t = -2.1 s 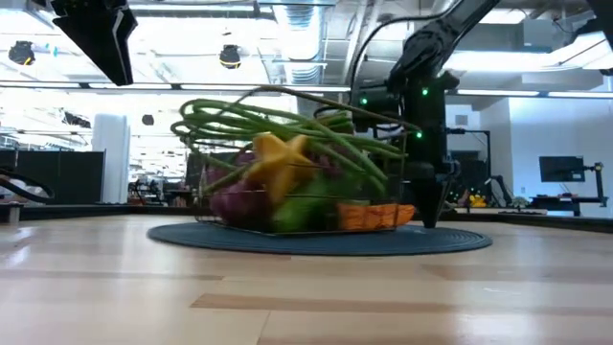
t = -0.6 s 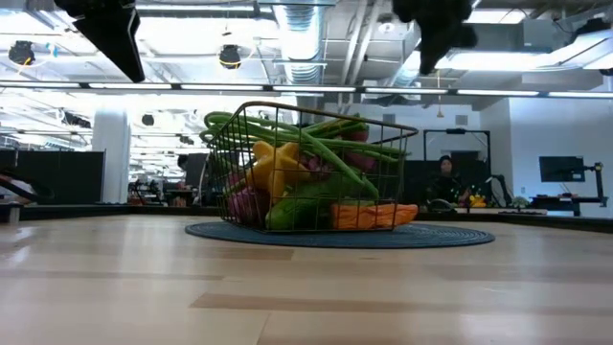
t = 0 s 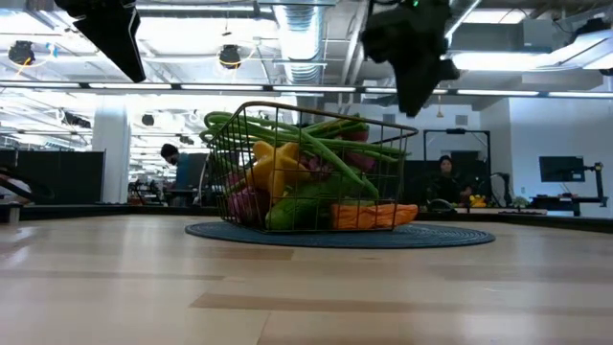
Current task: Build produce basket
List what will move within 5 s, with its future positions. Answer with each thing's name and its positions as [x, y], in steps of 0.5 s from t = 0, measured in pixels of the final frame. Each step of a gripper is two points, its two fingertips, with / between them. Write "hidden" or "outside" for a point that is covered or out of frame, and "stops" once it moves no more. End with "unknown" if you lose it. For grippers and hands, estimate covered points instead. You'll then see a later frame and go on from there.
wire basket: [309, 172] [309, 172] [304, 170] [298, 164] [310, 170] [317, 171] stops
round blue placemat: [340, 234] [340, 234] [338, 234] [363, 236] [374, 234] stops
long green beans: [299, 145] [299, 145] [290, 141] [291, 124] [309, 137] [315, 140] stops
yellow starfruit: [278, 171] [278, 171] [278, 170] [337, 166] [338, 172] stops
purple onion bunch: [254, 194] [254, 194] [249, 193] [262, 183] [273, 188] stops
green cucumber: [316, 203] [316, 203] [318, 203] [370, 208] stops
orange carrot: [373, 216] [373, 216] [369, 210] [402, 203] [402, 207] [404, 214] stops
robot's left gripper: [142, 81]/[139, 82] [141, 81]/[138, 82] [141, 81]/[139, 82] [141, 81]/[138, 82] [139, 82]/[135, 83] [156, 77]/[159, 81] [227, 98]/[235, 92] [222, 130]/[228, 122] [234, 135]/[237, 128] [223, 137]/[223, 130] [235, 133]/[237, 126]
robot's right gripper: [400, 110]/[408, 114] [392, 154]/[407, 158] [398, 143]/[400, 144] [418, 133]/[418, 133] [414, 136]/[416, 137] [417, 135]/[420, 135] [430, 86]/[439, 87] [426, 70]/[450, 72] [401, 74]/[434, 78] [389, 103]/[425, 106] [420, 102]/[459, 100]

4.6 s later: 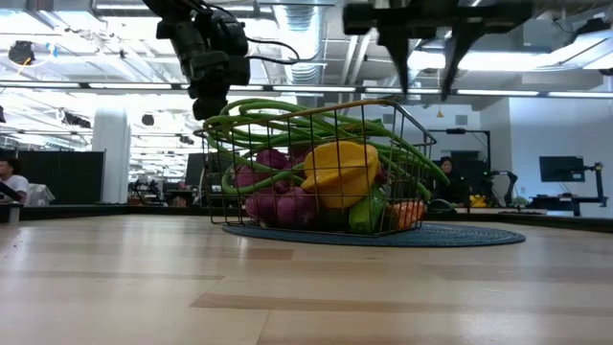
long green beans: [315, 140] [315, 140] [319, 140] [324, 139] [325, 139] [313, 138] [301, 137] [305, 136] [309, 136] stops
yellow starfruit: [341, 173] [341, 173] [345, 173] [350, 173] [354, 172] [357, 171] [359, 171] [369, 169] [379, 167] [384, 171] [386, 176]
purple onion bunch: [277, 189] [277, 189] [280, 189] [283, 189] [285, 190] [281, 189] [276, 188] [281, 188] [294, 187] [300, 188] [300, 192]
green cucumber: [368, 209] [368, 209] [372, 209] [377, 210] [382, 210] [383, 210] [385, 211] [393, 208] [399, 202] [403, 206] [405, 214]
orange carrot: [404, 214] [404, 214] [408, 214] [414, 215] [417, 215] [412, 214] [407, 213] hidden hidden hidden hidden
robot's left gripper: [226, 136]/[226, 130] [237, 130]/[239, 122] [239, 138]/[241, 131] [242, 164]/[244, 157] [256, 123]/[257, 114] [250, 119]/[249, 110] [250, 119]/[249, 110] [243, 119]/[242, 110] [237, 117]/[235, 106] stops
robot's right gripper: [402, 102]/[438, 103] [418, 102]/[456, 101] [414, 125]/[452, 122] [410, 130]/[445, 127] [410, 130]/[444, 127] [400, 149]/[434, 147] [425, 147]/[430, 147] [434, 146]/[436, 146] [425, 144]/[426, 143] [423, 146]/[428, 144] [408, 136]/[428, 131]

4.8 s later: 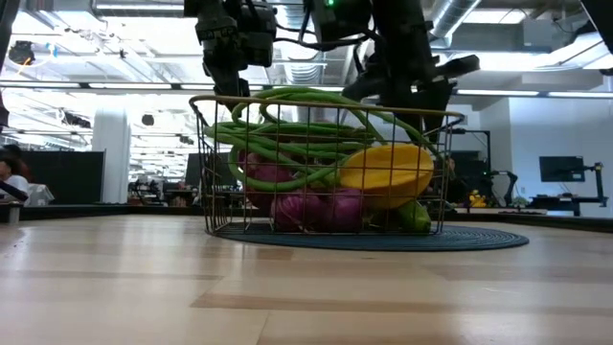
robot's left gripper: [238, 116]/[234, 106] [224, 92]/[219, 83] [161, 67]/[161, 66] [167, 69]/[167, 69] [152, 87]/[152, 87] [134, 80]/[134, 80] [147, 72]/[147, 72] [152, 71]/[152, 71] [157, 75]/[157, 74] [160, 76]/[160, 76] [162, 77]/[162, 77]
robot's right gripper: [422, 148]/[436, 143] [396, 88]/[409, 88] outside [498, 2]/[498, 2] outside outside outside outside outside [492, 33]/[492, 33] [480, 83]/[480, 83]

